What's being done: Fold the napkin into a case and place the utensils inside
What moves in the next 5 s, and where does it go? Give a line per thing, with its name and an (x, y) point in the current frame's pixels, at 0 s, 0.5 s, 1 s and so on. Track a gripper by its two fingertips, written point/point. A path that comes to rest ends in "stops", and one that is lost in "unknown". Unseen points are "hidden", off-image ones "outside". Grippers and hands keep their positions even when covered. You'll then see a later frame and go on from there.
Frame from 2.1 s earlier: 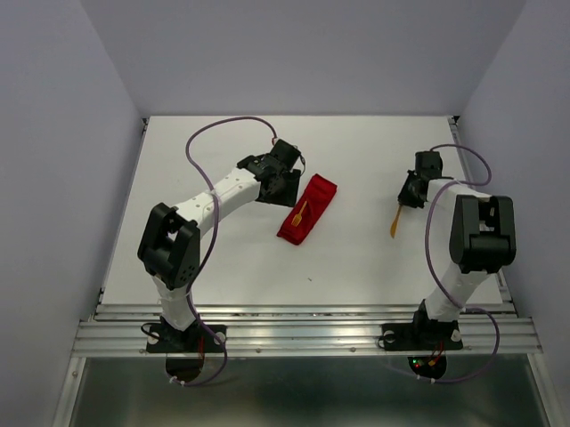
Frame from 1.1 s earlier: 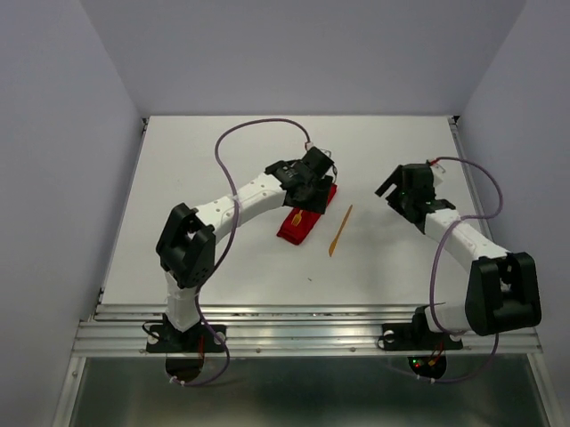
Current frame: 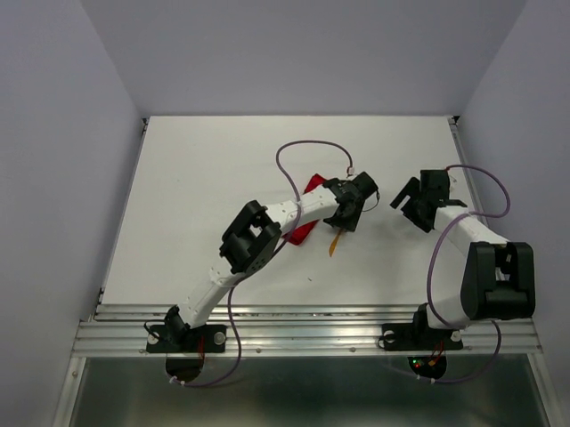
robot's left gripper: (334, 225)/(347, 230) (344, 228)/(344, 228) (345, 221)/(345, 221) (337, 219)/(350, 224) (338, 227)/(343, 229) (339, 227)/(339, 227) (338, 217)/(338, 217) (334, 221)/(349, 229) (333, 231)/(344, 237) (338, 234)/(341, 236) (341, 236)/(341, 236)
robot's right gripper: (396, 206)/(416, 221) (399, 204)/(419, 219) (396, 205)/(416, 220) (394, 207)/(413, 221) (392, 207)/(412, 221) (391, 208)/(411, 221) (386, 208)/(406, 221) (384, 209)/(404, 221) stops

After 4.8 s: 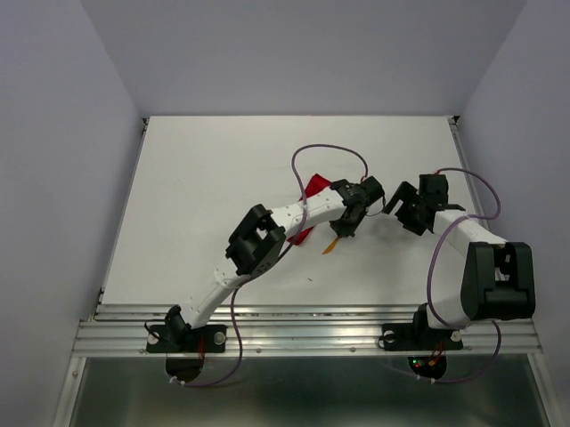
red folded napkin: (307, 209) (307, 209) (307, 209) (307, 209) (307, 209) (308, 209) (311, 210) (319, 213) stops
orange plastic knife: (342, 235) (341, 234) (339, 233) (338, 233) (338, 233) (340, 233) (346, 234) (344, 234) (334, 234) (334, 241) (333, 244)
orange plastic fork: hidden hidden hidden (305, 206) (305, 206) (305, 206) (307, 207) (314, 210) (317, 212) stops
robot's left gripper: (340, 236)/(341, 236) (341, 236)/(341, 236) (339, 234)/(339, 234) (330, 227)/(331, 227) (278, 197)/(283, 198) (273, 220)/(277, 220) (284, 226)/(288, 227) (300, 238)/(304, 238) (300, 232)/(300, 232) (320, 231)/(320, 231) (320, 246)/(320, 246)
robot's right gripper: (382, 210)/(402, 224) (382, 210)/(401, 224) (382, 212)/(401, 225) (364, 214)/(385, 224) (339, 227)/(359, 233) (337, 229)/(345, 231) (348, 232)/(348, 232) (344, 230)/(344, 230) (332, 230)/(332, 230) (332, 240)/(332, 240) (332, 244)/(332, 244)

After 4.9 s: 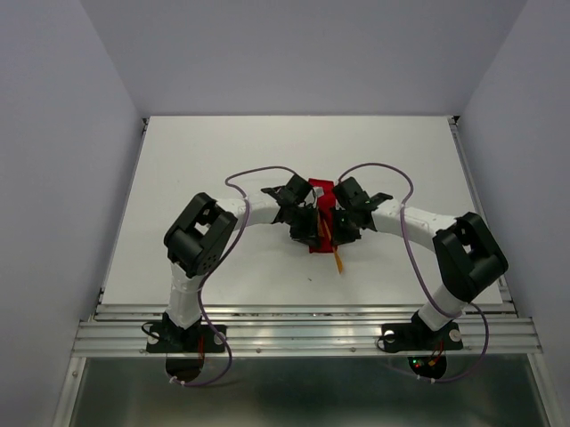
orange plastic knife: (333, 246) (332, 240) (330, 230) (329, 222) (329, 222) (329, 222) (328, 222) (326, 215) stops
robot's right gripper: (332, 244)/(332, 244) (332, 237)/(332, 237) (329, 223)/(329, 223) (329, 217)/(331, 218) (329, 220)/(334, 220) (328, 224)/(331, 224) (329, 224)/(329, 224) (329, 217)/(329, 217) (326, 215)/(332, 215) (327, 219)/(331, 220) (328, 220)/(329, 221)

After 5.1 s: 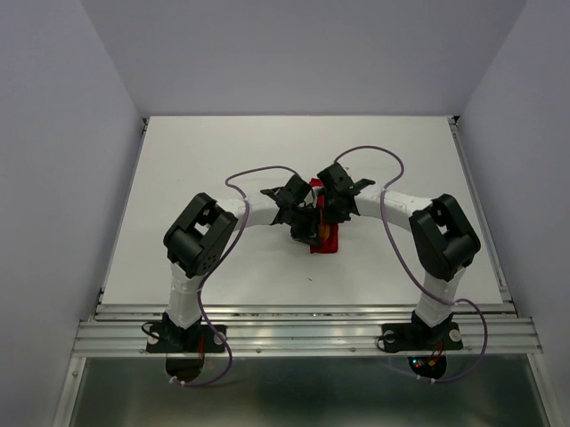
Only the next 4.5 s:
robot's left gripper: (321, 246)/(321, 246) (321, 246)/(321, 246) (321, 246)/(321, 246) (321, 247)/(321, 247) (310, 224)/(310, 224) (309, 206)/(309, 206) (307, 206)/(307, 206) (313, 196)/(313, 196) (311, 201)/(311, 201) (306, 170)/(306, 170)
robot's right gripper: (329, 220)/(329, 220) (330, 216)/(330, 216) (328, 215)/(334, 216) (329, 220)/(336, 221) (341, 205)/(341, 205) (322, 199)/(322, 199) (318, 197)/(318, 197) (331, 187)/(335, 188) (340, 201)/(353, 204) (364, 191)/(392, 201)

